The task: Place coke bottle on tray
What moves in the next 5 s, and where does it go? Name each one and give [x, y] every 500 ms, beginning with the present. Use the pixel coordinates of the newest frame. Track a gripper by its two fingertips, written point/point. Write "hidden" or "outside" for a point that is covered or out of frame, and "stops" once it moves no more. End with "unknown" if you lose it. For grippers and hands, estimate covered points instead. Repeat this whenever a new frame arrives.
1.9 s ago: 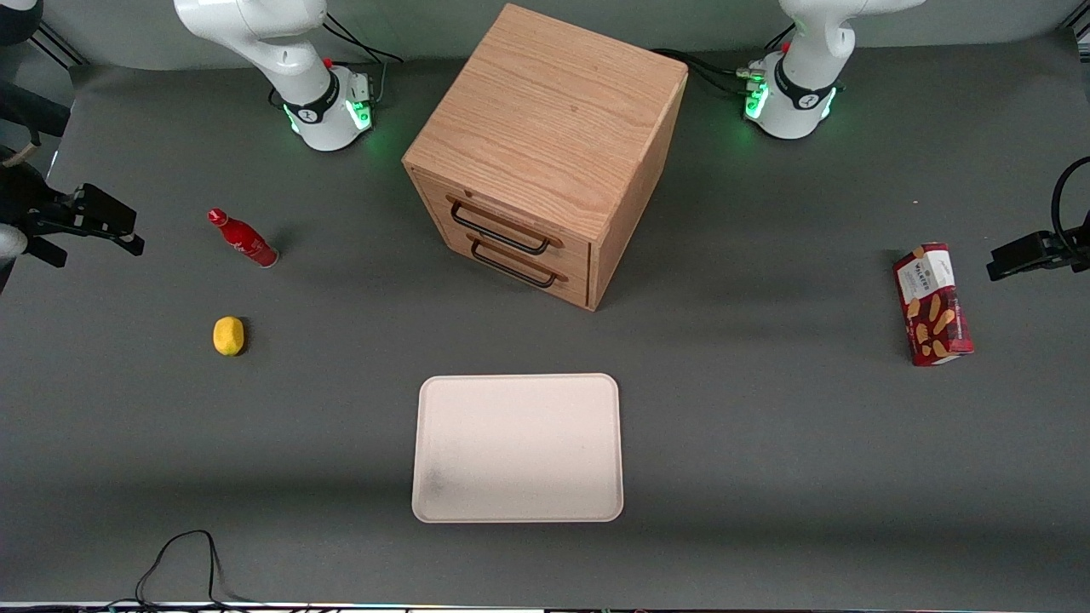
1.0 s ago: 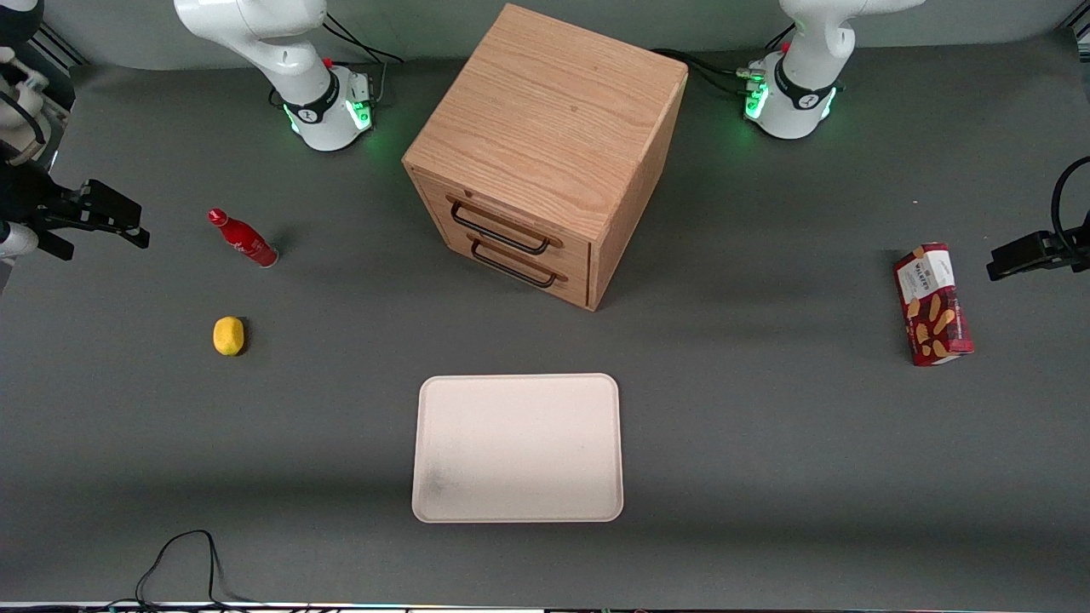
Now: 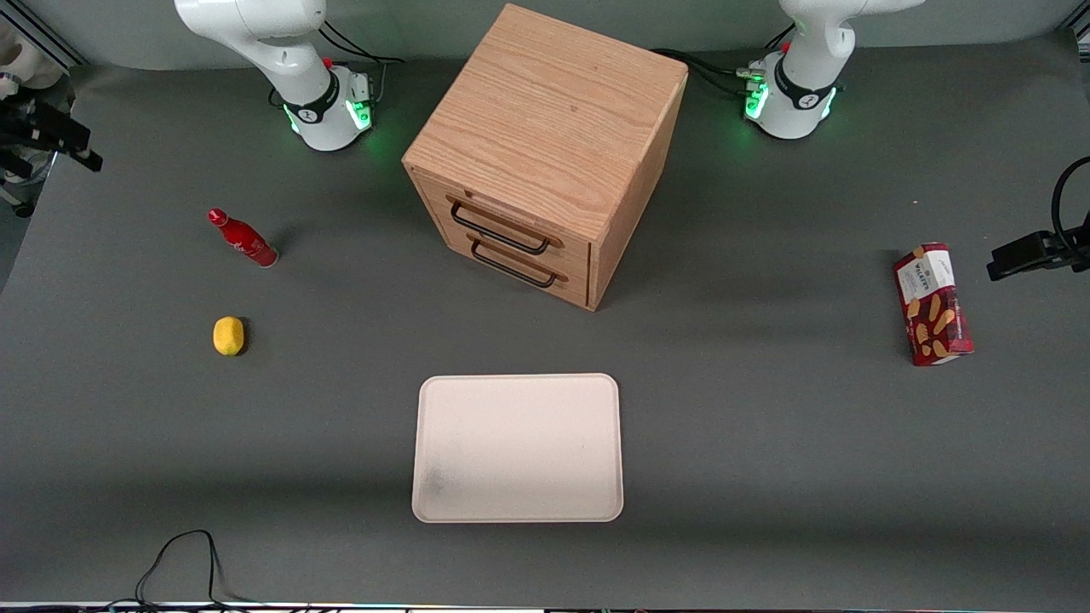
red coke bottle: [245, 240] [245, 240] [245, 240] [245, 240] [245, 240] [245, 240] [245, 240] [245, 240] [245, 240] [240, 237] [180, 222]
gripper: [35, 175]/[100, 169] [49, 131]/[110, 122] [101, 176]/[156, 167] [155, 217]/[203, 209] [191, 228]/[235, 221] [199, 231]/[242, 223] [206, 233]/[247, 225] [204, 232]/[247, 224] [222, 231]/[239, 227] [215, 227]/[232, 224] [156, 213]/[177, 208]

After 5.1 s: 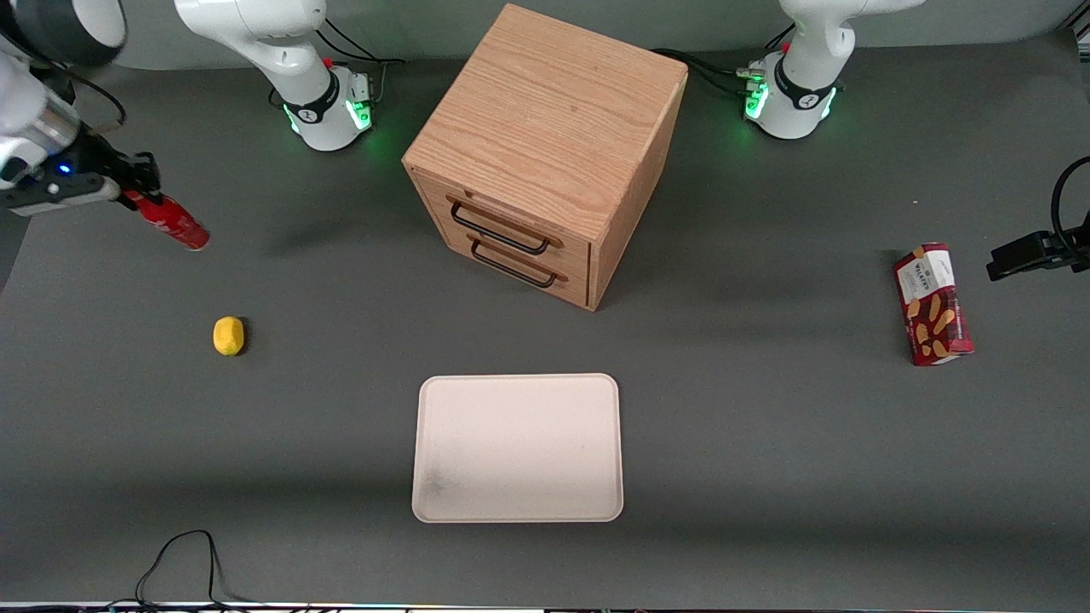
red coke bottle: [170, 220] [96, 179] [129, 246] [223, 339] [317, 390] [388, 406] [431, 423] [437, 443] [439, 461] stops
gripper: [142, 208]/[163, 203] [55, 159]/[82, 155] [84, 229]/[112, 220] [183, 339]/[211, 328] [310, 400]/[336, 391] [374, 415]/[400, 407] [406, 409]/[430, 401] [416, 436]/[438, 429] [423, 455]/[444, 448] [422, 460]/[443, 453] [397, 460]/[450, 444]

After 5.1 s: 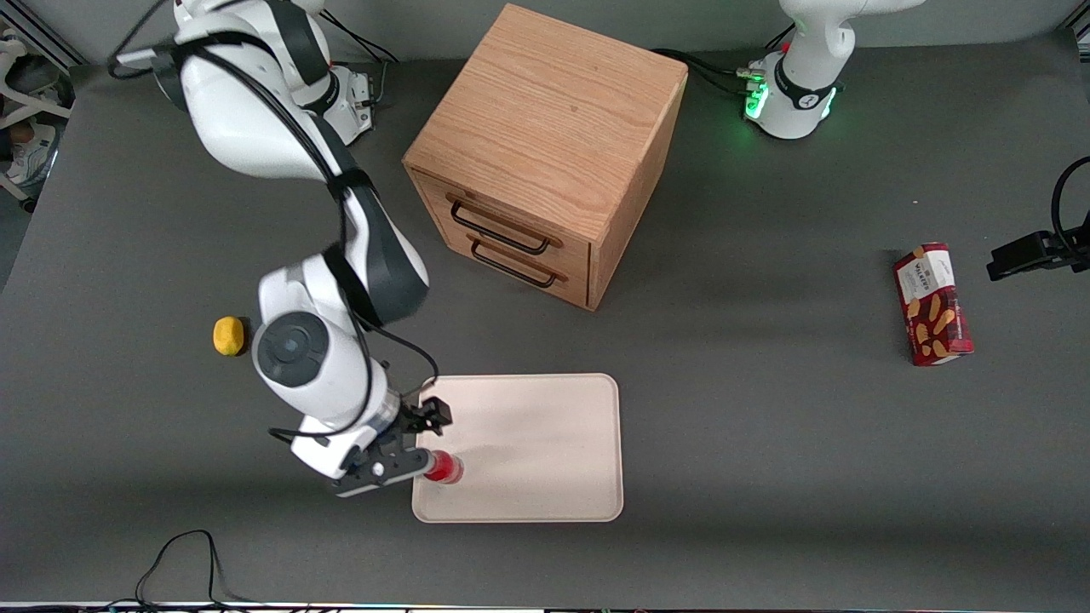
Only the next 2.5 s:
gripper: [382, 447]/[438, 431] [263, 357]/[329, 344] [119, 268]/[186, 257] [83, 265]/[149, 255] [69, 256]/[136, 247] [64, 254]/[131, 246]

